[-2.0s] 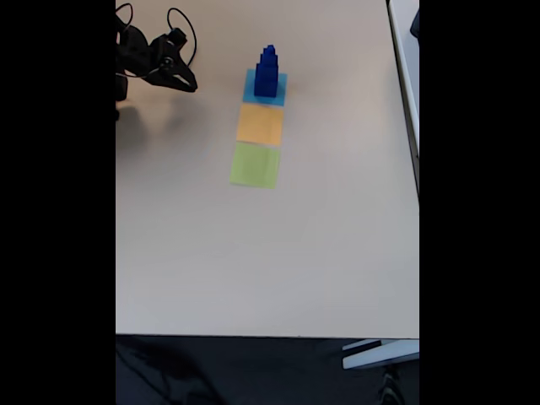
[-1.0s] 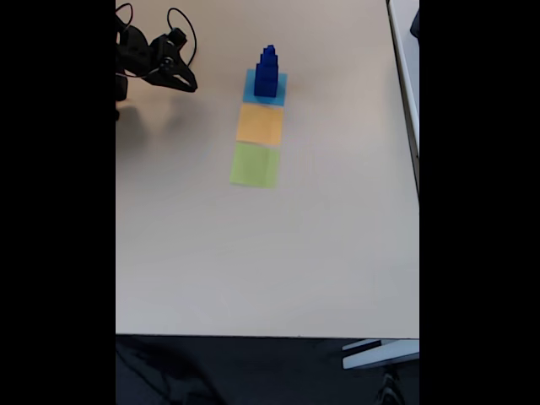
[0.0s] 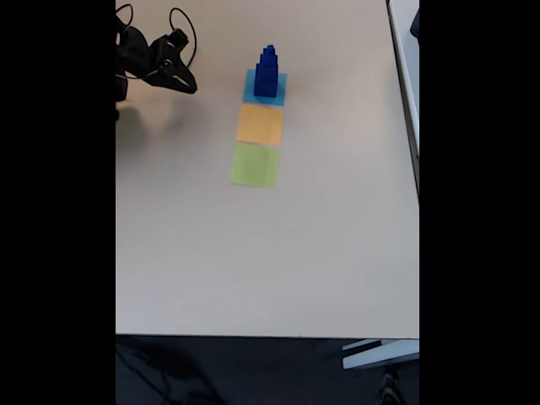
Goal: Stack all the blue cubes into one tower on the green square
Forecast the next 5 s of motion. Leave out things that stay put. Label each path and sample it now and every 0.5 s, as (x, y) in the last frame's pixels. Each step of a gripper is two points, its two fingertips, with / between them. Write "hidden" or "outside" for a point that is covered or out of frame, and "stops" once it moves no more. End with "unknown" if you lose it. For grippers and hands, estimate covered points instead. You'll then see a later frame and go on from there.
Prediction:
gripper: (193, 96)/(193, 96) (201, 90)/(201, 90) (209, 81)/(209, 81) (212, 68)/(212, 68) (229, 47)/(229, 47) (249, 24)/(249, 24) (263, 13)/(263, 13) (273, 15)/(273, 15) (275, 14)/(277, 20) (279, 24)/(281, 34) (277, 32)/(280, 42)

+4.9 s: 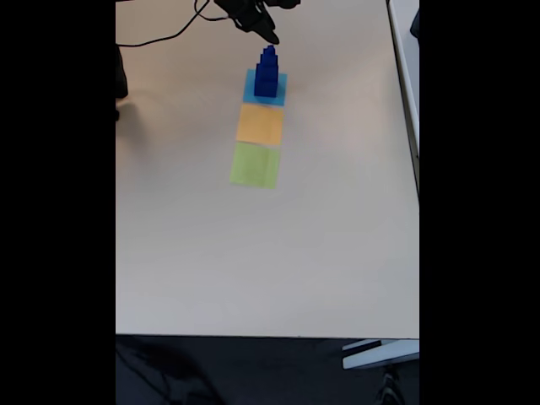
gripper: (277, 32)/(280, 42) (274, 39)/(277, 49) (274, 42)/(277, 52) (273, 46)/(276, 56) (273, 46)/(275, 52) (272, 48)/(272, 50) (275, 47)/(276, 49) (291, 38)/(292, 40) (271, 81)/(271, 83) (263, 99)/(263, 101) (263, 107)/(263, 109)

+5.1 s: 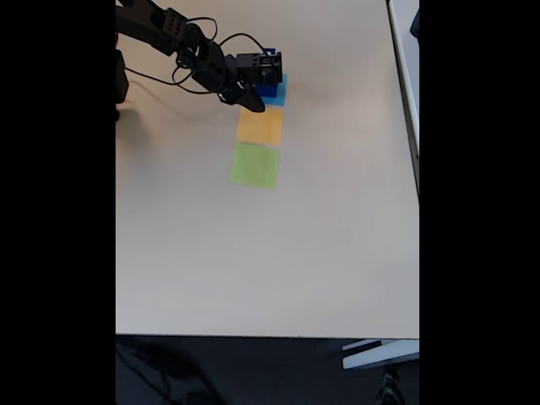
gripper: (264, 107)/(264, 109) (262, 115)/(262, 116) (262, 118)/(262, 120) (261, 119)/(261, 121) (260, 120)/(260, 123) (263, 114)/(264, 121) (265, 108)/(267, 119) (268, 107)/(271, 118) (267, 100)/(269, 110) (277, 79)/(281, 92) (290, 37)/(294, 56)

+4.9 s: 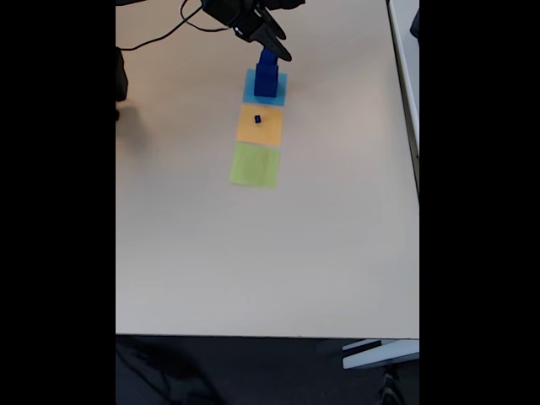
small blue cube: (269, 52) (269, 52) (269, 52) (269, 52) (269, 52) (269, 52) (270, 51) (270, 48) (270, 52) (267, 79) (263, 106)
gripper: (289, 41)/(293, 59) (293, 26)/(295, 47) (286, 33)/(287, 52) (281, 43)/(282, 60) (279, 47)/(281, 61) (277, 48)/(278, 61) (275, 51)/(276, 59) (273, 52)/(274, 59) (276, 43)/(278, 50) (273, 79)/(274, 85) (269, 106)/(270, 112)

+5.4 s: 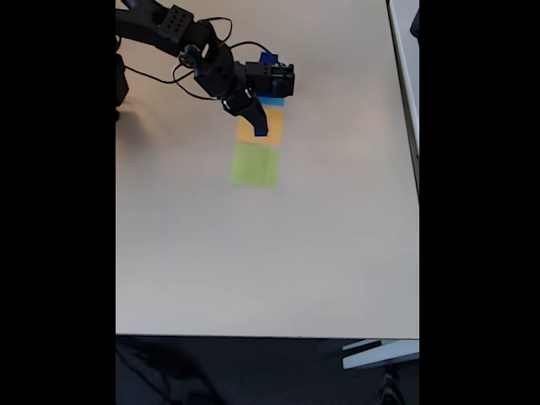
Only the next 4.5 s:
small blue cube: (261, 128) (254, 145) (252, 156) stops
gripper: (268, 123)/(268, 129) (259, 141)/(259, 147) (259, 151)/(259, 157) (262, 154)/(261, 160) (263, 151)/(263, 157) (260, 152)/(260, 158) (261, 152)/(260, 159) (262, 153)/(261, 165) (265, 146)/(266, 159) (284, 99)/(287, 111)

